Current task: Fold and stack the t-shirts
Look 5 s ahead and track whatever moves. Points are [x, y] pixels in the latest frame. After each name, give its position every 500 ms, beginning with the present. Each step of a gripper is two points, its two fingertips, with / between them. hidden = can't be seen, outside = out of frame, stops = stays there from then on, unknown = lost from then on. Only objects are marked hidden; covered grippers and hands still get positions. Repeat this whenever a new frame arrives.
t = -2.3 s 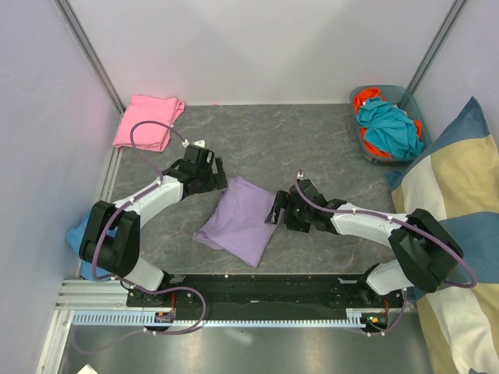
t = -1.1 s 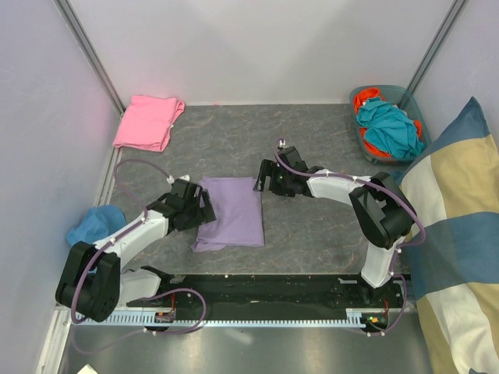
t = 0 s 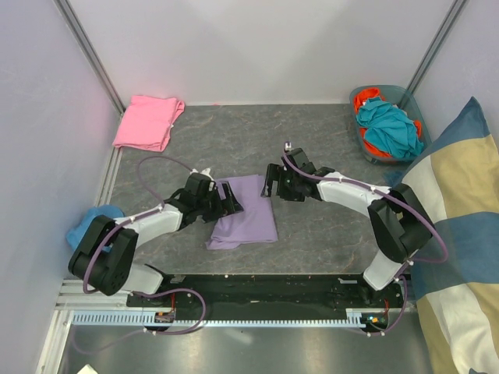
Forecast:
purple t-shirt: [243, 211] [258, 211] [262, 209] [269, 206] [272, 204] [273, 202] [271, 203] [268, 204] [269, 204] [257, 189] [228, 162]
robot's left gripper: [223, 216]/[242, 210] [238, 218]/[258, 212] [237, 228]/[254, 218] [254, 226]/[265, 213] [257, 225]/[267, 214] [257, 225]/[266, 214] [258, 224]/[268, 212] [262, 221]/[270, 211] [266, 216]/[266, 216] [248, 194]/[249, 194] [227, 162]/[228, 163]
robot's right gripper: [263, 195]/[285, 198] [272, 186]/[295, 190] [275, 188]/[297, 192] [274, 188]/[297, 192] [280, 190]/[303, 194] [283, 183]/[306, 187] [278, 188]/[299, 194] [265, 201]/[286, 208] [271, 200]/[293, 207] [290, 168]/[312, 175] [290, 184]/[313, 190]

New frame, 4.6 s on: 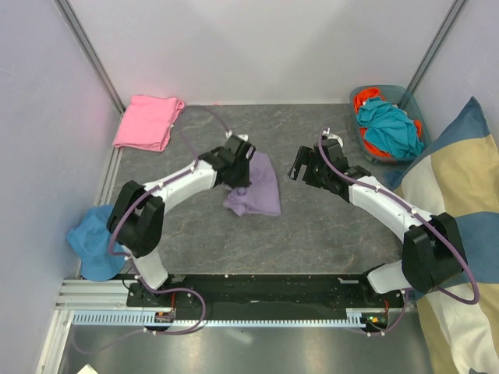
purple t-shirt: [254, 186] [222, 157] [191, 127] [173, 120] [157, 122] [157, 122] [154, 122] stops
robot's left gripper: [246, 184]/[248, 184] [223, 159]/[225, 160] [184, 125]/[185, 126] [164, 114]/[166, 115] [142, 125]/[144, 125] [141, 124]/[142, 124] [127, 128]/[149, 123] [124, 130]/[148, 123] [153, 139]/[178, 131] [173, 141]/[198, 134] [159, 123]/[180, 115]
robot's right gripper: [290, 173]/[313, 180] [290, 185]/[313, 192] [287, 193]/[309, 199] [282, 195]/[303, 201] [281, 194]/[303, 200] [281, 194]/[302, 200] [280, 193]/[301, 199] [279, 193]/[300, 199] [282, 195]/[304, 200] [287, 196]/[309, 200] [288, 206]/[310, 209]

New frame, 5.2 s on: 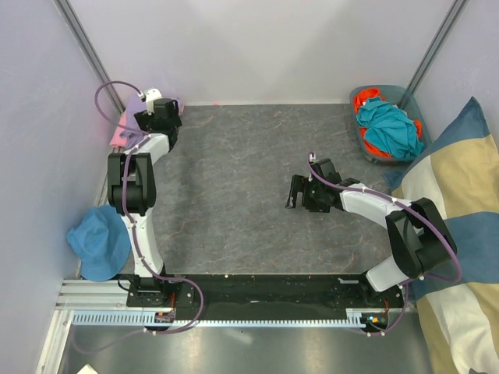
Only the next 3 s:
robot's left gripper: [148, 129]/[169, 119] [134, 138]/[154, 127] [139, 147]/[158, 134] [154, 132]/[176, 115] [162, 158]/[188, 147] [173, 195]/[198, 187] [173, 200]/[197, 191]
robot's right gripper: [287, 206]/[309, 209] [287, 206]/[309, 210] [288, 205]/[310, 208] [290, 195]/[313, 197] [307, 188]/[332, 189] [322, 197]/[348, 200] [327, 195]/[353, 200]

